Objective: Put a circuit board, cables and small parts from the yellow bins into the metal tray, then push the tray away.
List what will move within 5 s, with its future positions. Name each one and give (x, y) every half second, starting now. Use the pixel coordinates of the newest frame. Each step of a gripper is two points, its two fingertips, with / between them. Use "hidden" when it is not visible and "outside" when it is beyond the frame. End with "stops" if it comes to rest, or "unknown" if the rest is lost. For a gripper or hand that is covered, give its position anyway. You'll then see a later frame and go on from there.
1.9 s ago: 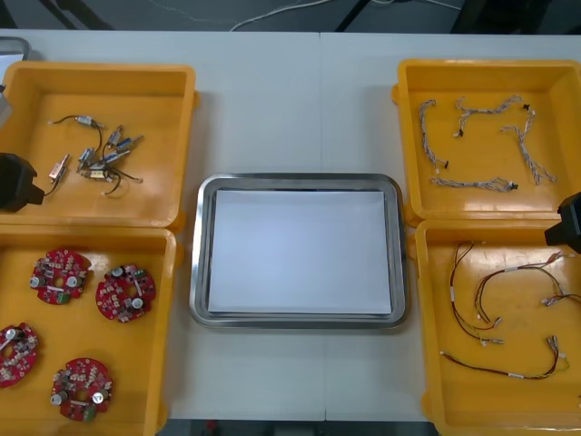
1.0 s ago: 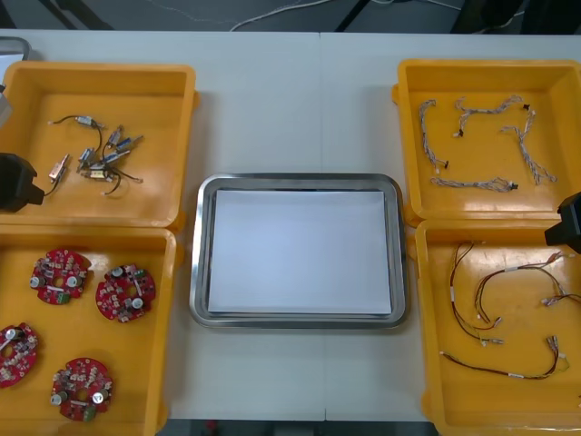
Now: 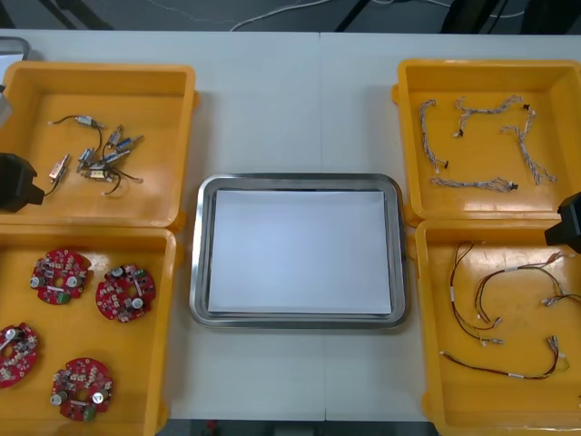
robot's left gripper: (39, 198)/(3, 195) (39, 198)/(3, 195) (39, 198)/(3, 195) (39, 198)/(3, 195) (39, 198)/(3, 195) (48, 210)/(16, 207) (52, 222)/(19, 217) (14, 307)/outside (15, 331)/outside (32, 344)/outside (42, 357)/(7, 358)
robot's right gripper: (548, 241)/outside (548, 241)/outside (548, 241)/outside (548, 241)/outside (548, 241)/outside (543, 259)/(579, 260) (542, 277)/(579, 288) (547, 293)/outside (558, 304)/outside (565, 322)/outside (563, 338)/outside

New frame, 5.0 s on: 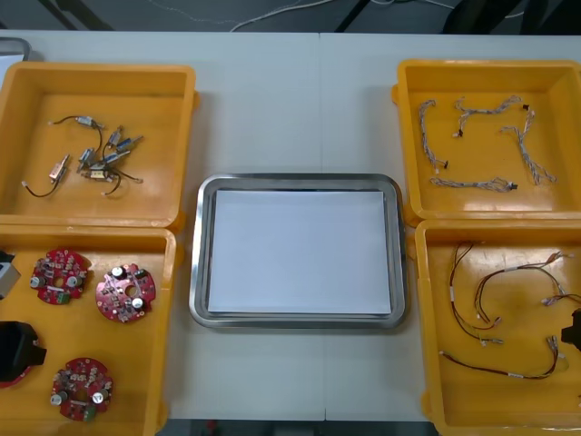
red, black and yellow cable: (514, 365) (514, 365) (513, 365) (511, 362) (510, 362) (507, 348) (505, 340) (504, 335) stops
robot's left gripper: (42, 357)/(7, 358) (48, 362)/(14, 363) (43, 378)/(8, 379) (56, 382)/(22, 384) (68, 395)/(36, 393) (72, 399)/(40, 398) (73, 396)/(42, 396) (68, 398)/(48, 398) (71, 398)/(52, 398) (64, 402)/(55, 402) (66, 398)/(56, 398)
robot's right gripper: (563, 338)/outside (548, 341)/(579, 352) (537, 349)/(567, 361) (547, 339)/(551, 340) (545, 337)/(550, 338) (542, 320)/(547, 321) (542, 304)/(549, 306) (539, 303)/(571, 312) (528, 297)/(555, 322) (527, 309)/(546, 341) (539, 324)/(552, 358)

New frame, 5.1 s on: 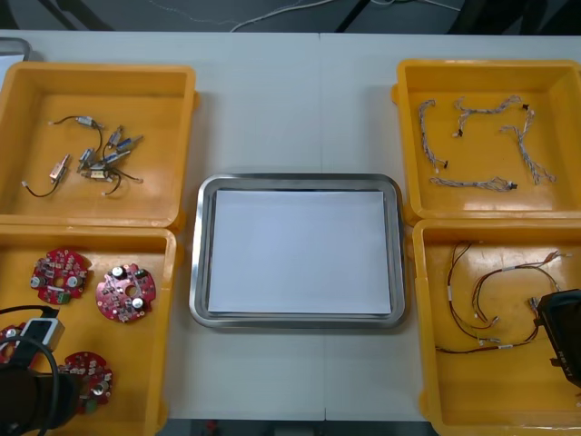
round red circuit board: (82, 382) (91, 346) (98, 324) stops
round red circuit board: (125, 292) (130, 290) (134, 284) stops
red, black and yellow cable: (504, 335) (504, 335) (504, 335) (504, 335) (504, 335) (500, 343) (503, 340) (516, 321) (529, 302) (542, 303) (556, 309)
red, black and yellow cable: (465, 300) (465, 300) (465, 300) (465, 300) (465, 300) (467, 310) (472, 313) (485, 306) (497, 299) (507, 302) (517, 308)
robot's left gripper: (68, 394)/(58, 394) (79, 355)/(70, 355) (88, 335)/(69, 334) (93, 347)/(70, 346) (84, 339)/(61, 337) (87, 339)/(63, 336) (100, 339)/(76, 336) (113, 350)/(90, 346) (115, 348)/(92, 344) (116, 349)/(94, 346) (117, 351)/(98, 348)
robot's right gripper: (538, 326)/(552, 360) (520, 320)/(532, 352) (502, 328)/(514, 359) (497, 337)/(509, 369) (494, 339)/(502, 360) (498, 351)/(499, 354) (509, 346)/(511, 350) (528, 317)/(530, 321) (540, 302)/(541, 306) (558, 297)/(560, 301) (579, 306)/outside

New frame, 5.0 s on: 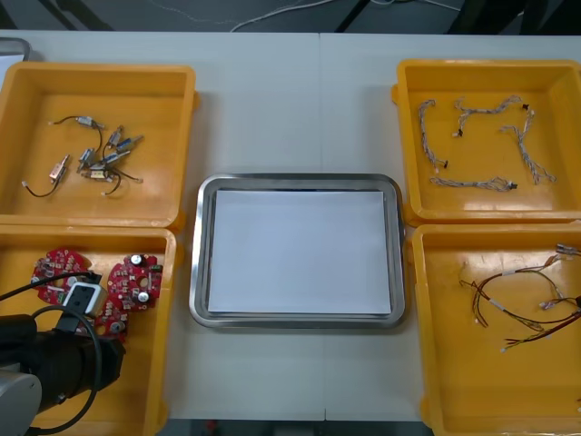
round red circuit board: (99, 324) (99, 324) (101, 322) (102, 321) (102, 321) (98, 320) (89, 305) (78, 280) (66, 255) hidden hidden
red, black and yellow cable: (556, 309) (562, 310) (569, 312) (537, 316) (512, 322) stops
red, black and yellow cable: (517, 308) (524, 312) (530, 316) (513, 303) (505, 277) (507, 266) stops
robot's left gripper: (117, 351)/(98, 348) (115, 352)/(100, 350) (119, 351)/(101, 348) (122, 346)/(104, 343) (118, 344)/(105, 342) (110, 343)/(108, 343) (68, 342)/(66, 342) (54, 345)/(52, 345) (71, 292)/(68, 292) (76, 260)/(74, 260) (122, 250)/(119, 250)
robot's right gripper: (579, 306)/outside outside outside outside outside (575, 299)/outside (564, 321)/outside (534, 321)/(550, 355) (521, 323)/(535, 355) (508, 322)/(521, 353) (503, 325)/(516, 355)

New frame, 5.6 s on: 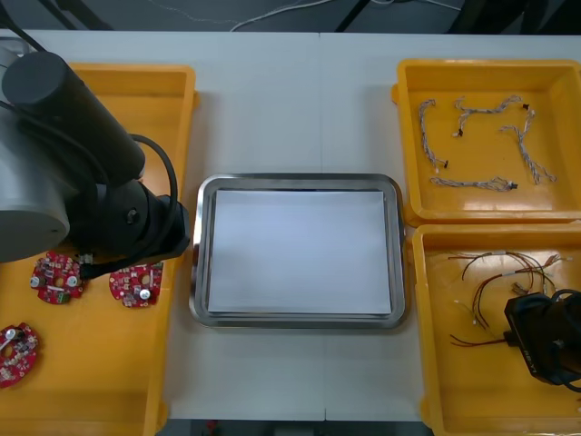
red, black and yellow cable: (510, 326) (513, 314) (517, 302) (518, 301) (512, 290) (495, 261) (473, 252) (433, 253) (400, 263) (366, 271) (346, 278)
robot's left gripper: (163, 253)/(160, 254) (197, 257)/(194, 258) (231, 282)/(229, 282) (250, 290)/(248, 290) (251, 299)/(248, 299) (257, 294)/(246, 295) (264, 290)/(237, 291) (213, 251)/(180, 250) (151, 189)/(117, 192) (86, 180)/(52, 183) (68, 173)/(37, 170)
robot's right gripper: (508, 339)/(508, 340) (534, 342)/(535, 343) (533, 306)/(533, 307) (527, 305)/(527, 306) (524, 291)/(525, 292) (509, 262)/(510, 262) (490, 248)/(491, 248) (444, 244)/(444, 244) (402, 269)/(402, 268) (369, 273)/(369, 272) (340, 280)/(341, 279)

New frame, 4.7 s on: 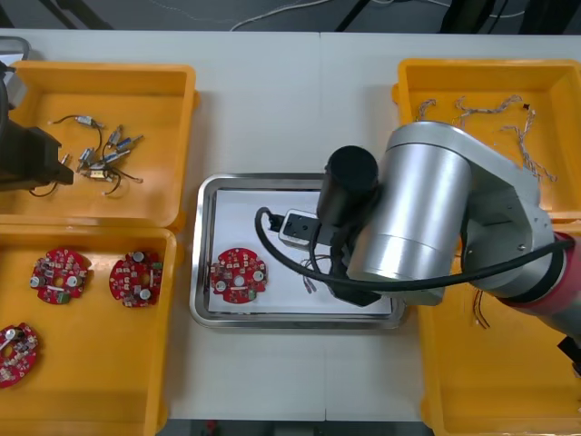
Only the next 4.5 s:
red, black and yellow cable: (352, 274) (342, 280) (334, 284) stops
robot's left gripper: (70, 180)/(37, 185) (66, 166)/(36, 163) (60, 157)/(32, 155) (62, 166)/(34, 160) (57, 166)/(30, 161) (57, 165)/(30, 159) (59, 162)/(32, 158) (70, 167)/(44, 162) (60, 175)/(50, 172) (60, 177)/(53, 175)
robot's right gripper: (350, 266)/(351, 266) (336, 286)/(336, 285) (328, 292)/(331, 281) (332, 294)/(339, 263) (332, 273)/(349, 244) (349, 236)/(375, 214) (419, 228)/(449, 214) (478, 193)/(512, 186) (511, 162)/(546, 163) (525, 147)/(561, 148)

